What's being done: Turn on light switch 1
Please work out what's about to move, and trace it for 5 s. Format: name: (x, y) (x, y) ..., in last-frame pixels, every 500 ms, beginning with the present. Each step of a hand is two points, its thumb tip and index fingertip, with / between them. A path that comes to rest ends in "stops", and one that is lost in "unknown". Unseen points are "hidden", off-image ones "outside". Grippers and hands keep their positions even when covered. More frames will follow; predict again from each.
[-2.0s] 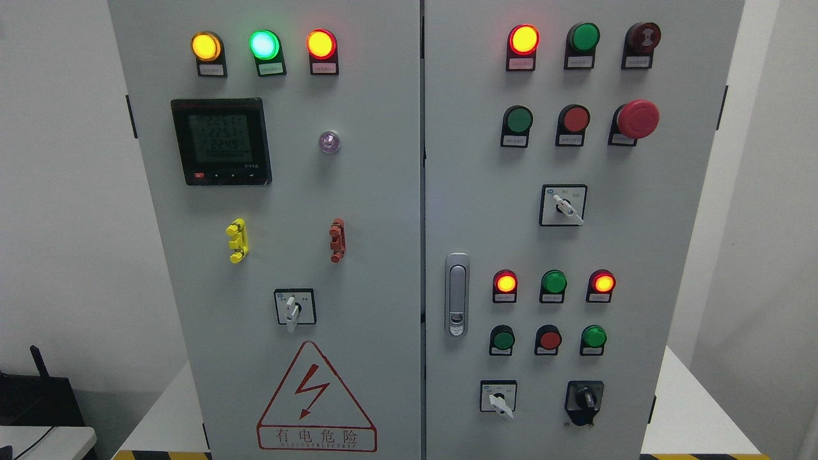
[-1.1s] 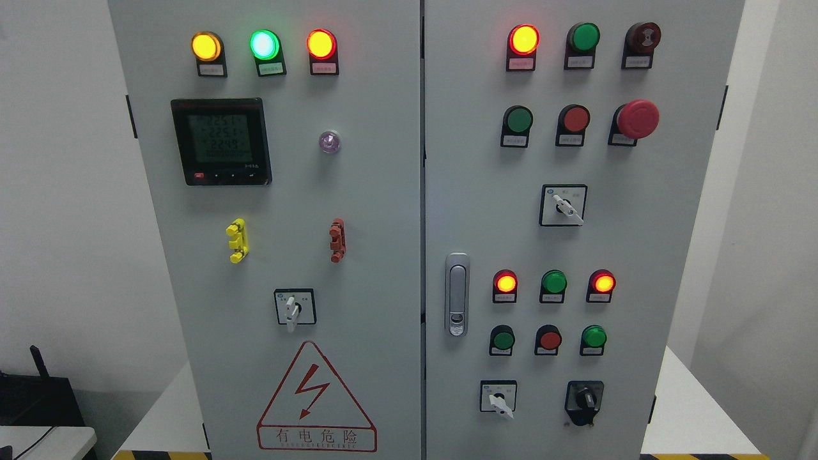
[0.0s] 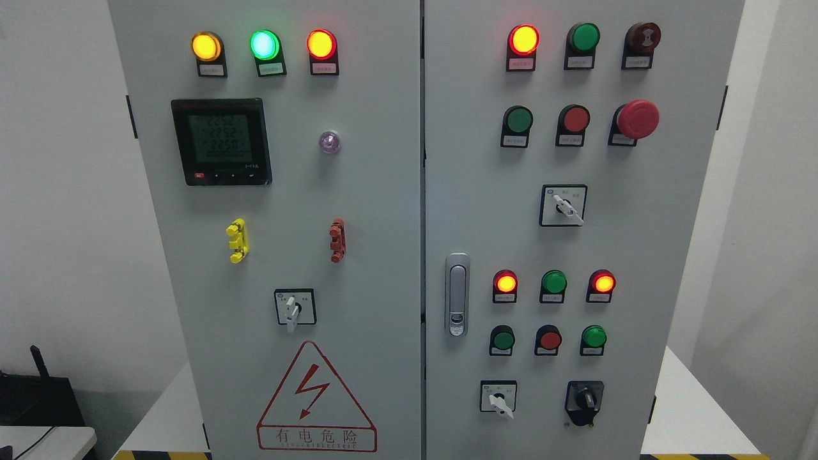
dark gray robot hand: outside outside outside outside outside outside outside outside outside (260, 396)/(248, 403) (277, 376)/(262, 387)

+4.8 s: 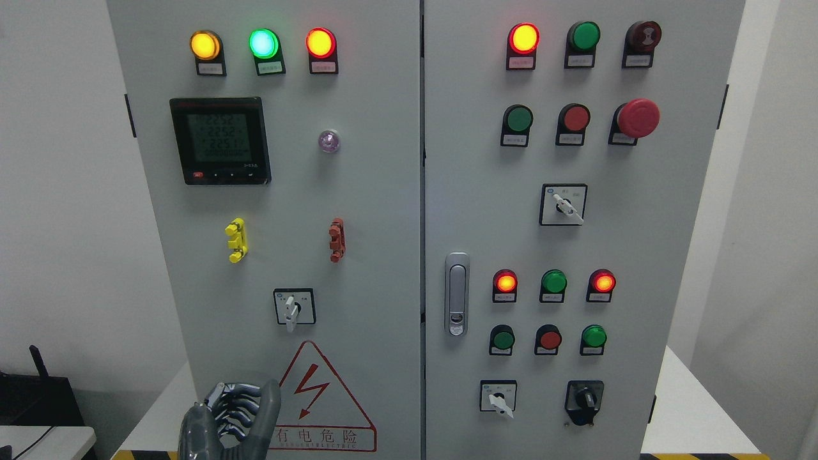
dark gray robot hand: (272, 381)/(259, 391) (284, 368)/(267, 380) (287, 353)/(268, 365) (291, 342)/(271, 353) (296, 333)/(276, 343) (302, 323)/(281, 335) (303, 317)/(284, 331) (304, 313)/(285, 328) stops

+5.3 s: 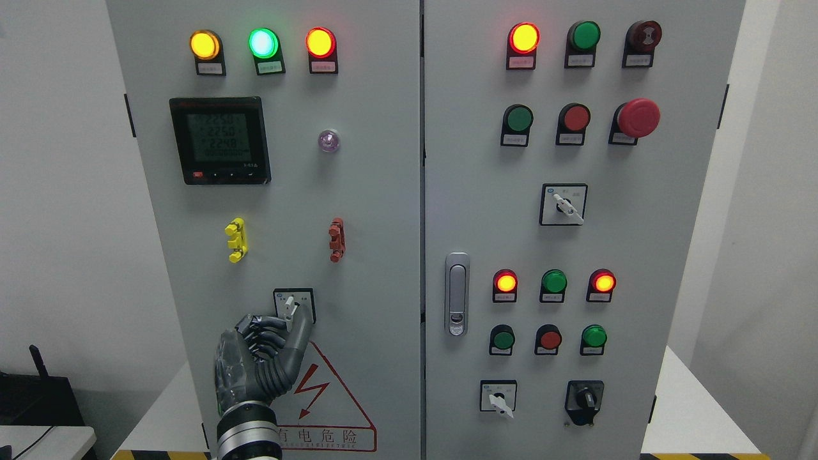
dark gray robot hand: (304, 305)/(285, 322) (302, 302)/(285, 321) (300, 302)/(285, 321) (299, 302)/(285, 321) (299, 302)/(285, 321) (297, 300)/(285, 321) (294, 299)/(284, 319) (291, 299)/(282, 319) (287, 299)/(279, 318) stops

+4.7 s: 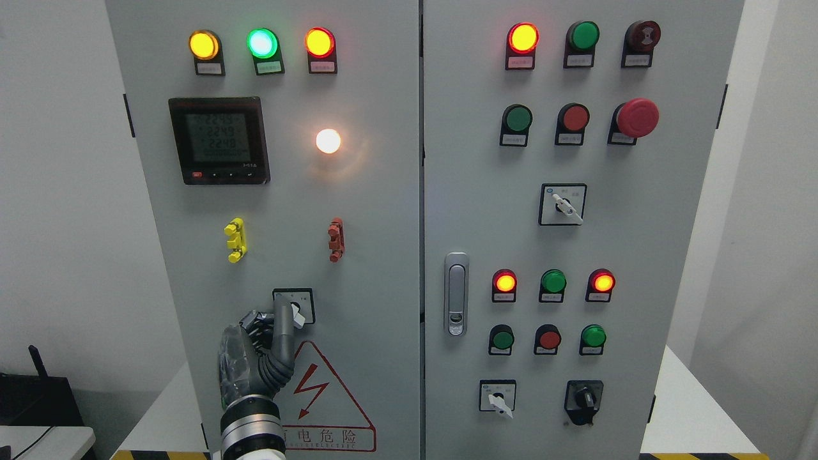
dark gray robot hand: (282, 296)/(276, 317) (285, 296)/(277, 317) (287, 295)/(279, 317) (287, 297)/(279, 317) (286, 299)/(277, 321) (286, 309)/(276, 332) (294, 330)/(281, 353) (266, 425)/(256, 426) outside outside outside

